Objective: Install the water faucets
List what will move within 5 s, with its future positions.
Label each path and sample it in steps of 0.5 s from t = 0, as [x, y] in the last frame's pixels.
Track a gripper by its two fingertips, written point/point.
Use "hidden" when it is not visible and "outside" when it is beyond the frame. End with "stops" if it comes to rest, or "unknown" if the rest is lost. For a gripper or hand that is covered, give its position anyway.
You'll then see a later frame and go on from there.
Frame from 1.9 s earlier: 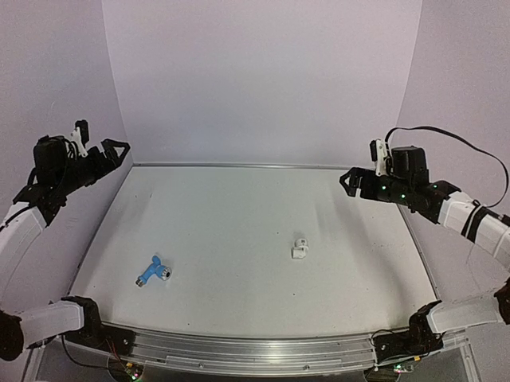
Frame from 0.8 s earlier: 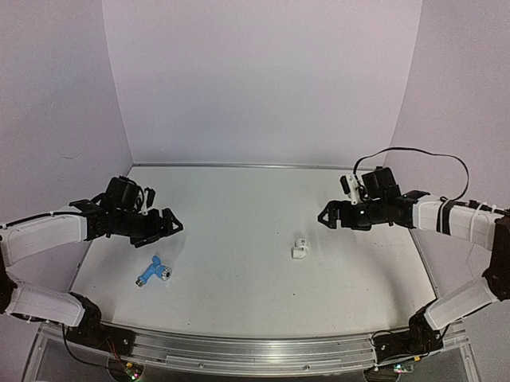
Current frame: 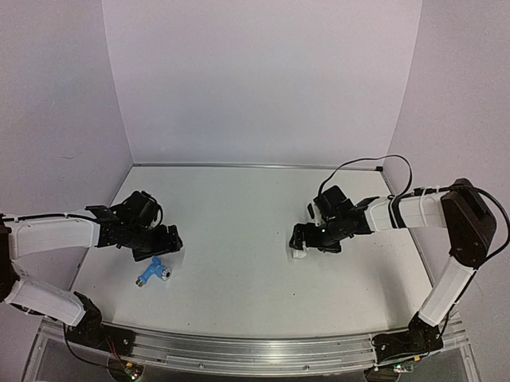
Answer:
blue faucet with chrome knob: [155, 271] [155, 270] [164, 264] [190, 255] [212, 250] [216, 249] stops
white pipe elbow fitting: [300, 249] [300, 249] [300, 249] [300, 249] [300, 249] [300, 249] [301, 250] [298, 251] [284, 244] [265, 239] [257, 243]
robot's left gripper: [154, 252]/[181, 245] [145, 270]/[173, 268] [156, 262]/[175, 262] [190, 251]/[209, 250] [215, 245]/[238, 246] [210, 219]/[237, 217] [206, 228]/[233, 226] [205, 228]/[233, 226] [220, 237]/[244, 231] [239, 242]/[257, 236] [248, 241]/[263, 239]
robot's right gripper: [291, 244]/[318, 247] [289, 241]/[317, 244] [289, 242]/[316, 245] [288, 243]/[315, 245] [288, 243]/[315, 245] [287, 240]/[315, 242] [295, 244]/[312, 245] [294, 247]/[306, 247] [277, 240]/[285, 244] [255, 225]/[260, 231] [252, 231]/[258, 237]

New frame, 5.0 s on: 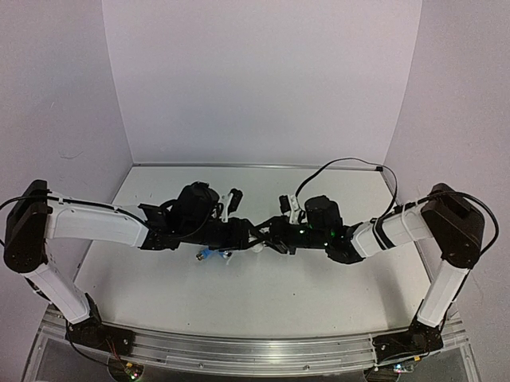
white pipe elbow fitting: [257, 243] [257, 245] [254, 244] [250, 245] [218, 256] [214, 276] [211, 294] [209, 298] stops
robot's left gripper: [248, 241]/[263, 239] [245, 245]/[260, 243] [243, 249]/[257, 248] [243, 246]/[253, 245] [213, 258]/[223, 256] [209, 282]/[217, 272] [207, 302]/[216, 292] [200, 301]/[214, 288] [180, 252]/[206, 238] [186, 229]/[206, 228] [200, 254]/[216, 257]
robot's right gripper: [252, 231]/[258, 237] [252, 234]/[259, 240] [250, 230]/[256, 237] [246, 234]/[252, 240] [248, 232]/[270, 239] [266, 234]/[290, 238] [274, 233]/[300, 235] [275, 233]/[301, 234] [270, 238]/[294, 237] [267, 245]/[290, 240] [267, 244]/[289, 241]

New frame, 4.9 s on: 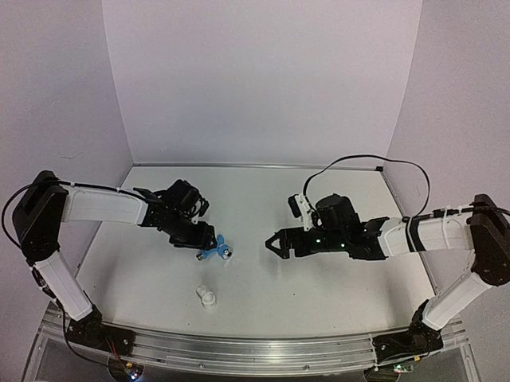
blue faucet with chrome knob: [217, 248] [221, 245] [244, 236] [256, 237] [259, 239] [260, 231] [261, 223] [254, 214] [253, 209] [253, 203] [252, 198]
robot's left gripper: [197, 244]/[216, 246] [203, 253]/[212, 256] [229, 248]/[235, 248] [244, 252]/[245, 247] [246, 263]/[247, 258] [244, 266]/[245, 261] [234, 229]/[241, 224] [233, 210]/[238, 211] [229, 214]/[232, 214] [228, 209]/[229, 209] [228, 204]/[230, 203]
robot's right gripper: [267, 244]/[290, 240] [267, 241]/[290, 238] [267, 247]/[286, 233] [278, 264]/[278, 230] [265, 252]/[260, 223] [258, 258]/[255, 250] [259, 232]/[260, 227] [250, 218]/[252, 215] [249, 215]/[250, 213] [246, 212]/[253, 207] [242, 208]/[248, 206]

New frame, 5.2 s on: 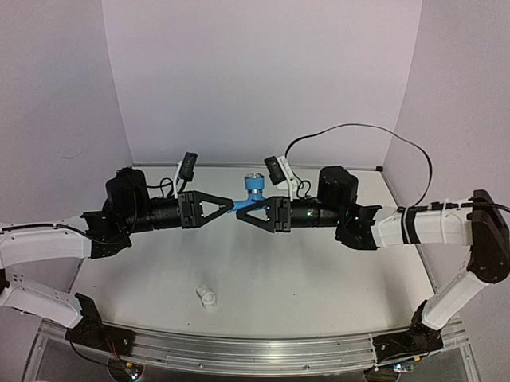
blue faucet with chrome knob: [252, 197] [253, 198] [252, 197] [260, 206] [281, 219] [296, 223] stops
robot's left gripper: [229, 205]/[231, 204] [230, 205]/[232, 204] [230, 205]/[232, 204] [213, 210]/[224, 203] [182, 271]/[207, 267] [196, 270]/[216, 301] [202, 257]/[205, 292] [203, 270]/[198, 304] [215, 278]/[207, 308] [217, 287]/[210, 311] [218, 290]/[211, 311]
robot's right gripper: [239, 213]/[241, 212] [239, 207]/[240, 207] [237, 206]/[238, 206] [246, 213]/[249, 212] [274, 227]/[279, 224] [287, 232]/[291, 227] [288, 235]/[292, 230] stops

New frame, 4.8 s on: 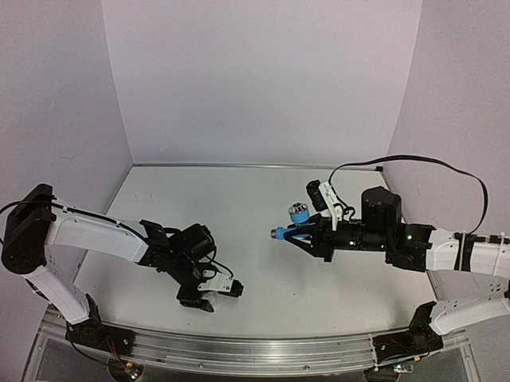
blue faucet with chrome knob: [296, 225] [295, 226] [298, 221] [295, 200] [279, 181] [259, 170] [284, 164] [304, 160] [305, 170] stops
white pipe elbow fitting: [206, 297] [207, 297] [211, 288] [213, 244] [201, 188] [196, 171] [208, 227] [211, 270] [208, 275] stops
robot's left gripper: [218, 290]/[211, 311] [217, 293]/[211, 313] [216, 296]/[213, 308] [227, 237]/[231, 248] [210, 181]/[208, 173] [207, 169]/[202, 154] [215, 182]/[221, 173] [208, 268]/[221, 267] [199, 273]/[222, 274] [200, 278]/[221, 283] [202, 277]/[220, 284]
robot's right gripper: [285, 235]/[288, 230] [285, 236]/[288, 230] [285, 235]/[288, 229] [293, 212]/[298, 206] [268, 191]/[272, 181] [248, 179]/[250, 167] [266, 173]/[270, 164] [290, 169]/[295, 160] [291, 180]/[296, 172] stops

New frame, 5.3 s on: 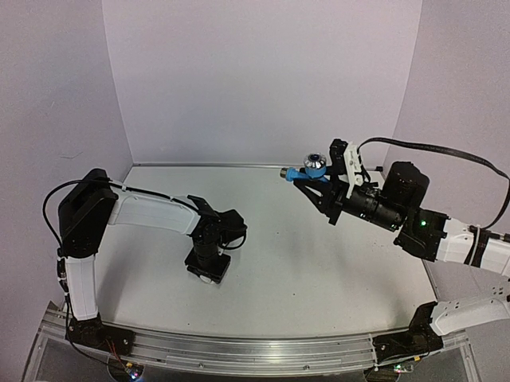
blue faucet with chrome knob: [309, 171] [295, 182] [278, 175] [259, 159] [253, 156] [249, 156] [247, 157] [244, 156] [240, 150] [237, 142] [235, 134]
white pipe elbow fitting: [209, 274] [209, 248] [202, 155] [202, 163] [201, 166] [199, 167] [197, 167] [195, 166] [192, 163] [189, 156] [187, 148]
robot's left gripper: [203, 277]/[218, 282] [211, 259]/[223, 260] [215, 152]/[212, 141] [216, 165]/[212, 152] [215, 169]/[211, 155] [214, 169]/[210, 156] [212, 168]/[209, 155] [210, 167]/[206, 154] [208, 164]/[203, 152] [206, 159]/[201, 151] [204, 148]/[201, 144]
robot's right gripper: [295, 180]/[300, 172] [286, 194]/[290, 185] [265, 182]/[268, 171] [245, 168]/[246, 156] [239, 165]/[240, 153] [236, 167]/[237, 155] [233, 168]/[234, 156] [229, 167]/[230, 155] [225, 163]/[225, 151] [221, 156]/[221, 146] [217, 146]/[218, 138]

